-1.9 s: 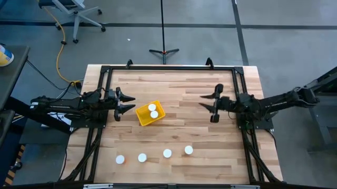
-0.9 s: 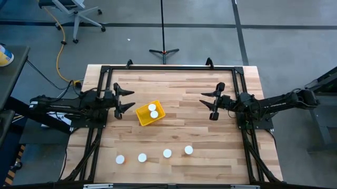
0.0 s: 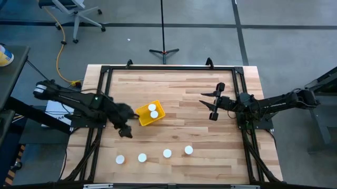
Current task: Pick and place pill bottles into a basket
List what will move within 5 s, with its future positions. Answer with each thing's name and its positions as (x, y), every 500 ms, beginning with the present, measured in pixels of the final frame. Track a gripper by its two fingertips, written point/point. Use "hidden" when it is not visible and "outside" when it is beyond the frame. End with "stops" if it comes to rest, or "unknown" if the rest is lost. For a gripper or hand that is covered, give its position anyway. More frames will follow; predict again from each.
robot's left gripper: (128, 132)/(132, 138) (124, 144)/(129, 152) (116, 147)/(121, 157) (134, 146)/(137, 156) (133, 143)/(137, 156) (124, 153)/(130, 164) (120, 151)/(126, 163) (117, 153)/(123, 165) (118, 153)/(123, 164) stops

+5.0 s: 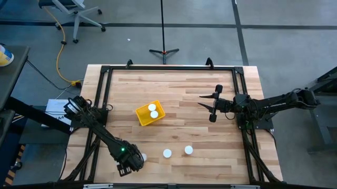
robot's left gripper: (119, 155)/(122, 165) (117, 157)/(120, 166) (112, 154)/(116, 163) (123, 146)/(126, 154) (134, 130)/(136, 139) (141, 111)/(143, 119) (143, 105)/(146, 113) (141, 108)/(143, 115) (140, 107)/(142, 115) (138, 105)/(142, 117) (133, 107)/(136, 117)

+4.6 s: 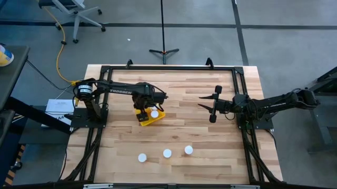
robot's left gripper: (136, 105)/(139, 116) (130, 108)/(133, 117) (143, 110)/(147, 117) (145, 104)/(148, 112) (144, 108)/(146, 116) (144, 110)/(147, 117) (143, 111)/(146, 118) (141, 111)/(143, 117) (137, 109)/(140, 115) (139, 104)/(142, 111) (151, 101)/(154, 108)

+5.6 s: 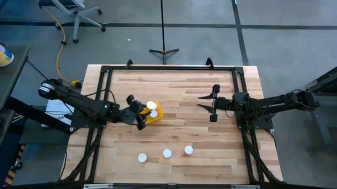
robot's left gripper: (148, 105)/(151, 112) (149, 105)/(152, 112) (151, 106)/(153, 114) (153, 107)/(155, 114) (154, 106)/(157, 114) (157, 104)/(159, 112) (158, 106)/(159, 114) (158, 106)/(159, 115) (153, 106)/(153, 116) (149, 103)/(150, 113) (151, 101)/(152, 110)
robot's right gripper: (197, 104)/(197, 99) (195, 104)/(195, 98) (172, 106)/(171, 95) (159, 111)/(157, 100) (157, 113)/(154, 101) (156, 113)/(153, 101) (156, 112)/(154, 102) stops

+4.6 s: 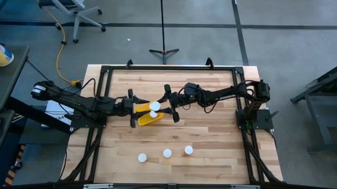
white-capped pill bottle: (155, 107) (155, 107) (155, 107) (155, 106) (155, 105) (155, 105) (155, 102) (153, 100) (149, 101) (144, 103) (140, 105)
robot's left gripper: (149, 101)/(151, 111) (151, 101)/(153, 111) (152, 99)/(154, 113) (153, 98)/(156, 111) (157, 98)/(158, 109) (157, 98)/(158, 107) (156, 97)/(158, 106) (153, 94)/(155, 103) (150, 97)/(152, 105) (143, 102)/(147, 109) (139, 102)/(143, 108)
robot's right gripper: (156, 110)/(154, 104) (156, 110)/(154, 104) (156, 110)/(154, 104) (156, 110)/(154, 104) (156, 110)/(154, 104) (156, 110)/(154, 104) (156, 111)/(154, 101) (158, 108)/(156, 98) (161, 100)/(162, 90) (163, 97)/(165, 87) (163, 97)/(164, 86)

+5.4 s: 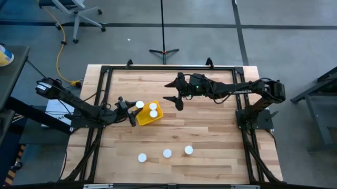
white-capped pill bottle: (140, 105) (142, 107) (146, 110) (146, 113) (144, 116) stops
robot's left gripper: (139, 102)/(143, 108) (142, 104)/(145, 110) (146, 108)/(149, 114) (145, 111)/(148, 117) (145, 111)/(149, 119) (145, 110)/(149, 119) (152, 120)/(151, 131) stops
robot's right gripper: (163, 97)/(164, 86) (163, 97)/(164, 86) (163, 97)/(164, 86) (163, 97)/(164, 86) (163, 97)/(164, 86) (163, 97)/(164, 86) (163, 99)/(163, 88) (175, 114)/(175, 102) (191, 129)/(194, 117) (199, 149)/(199, 138) (200, 155)/(199, 144)

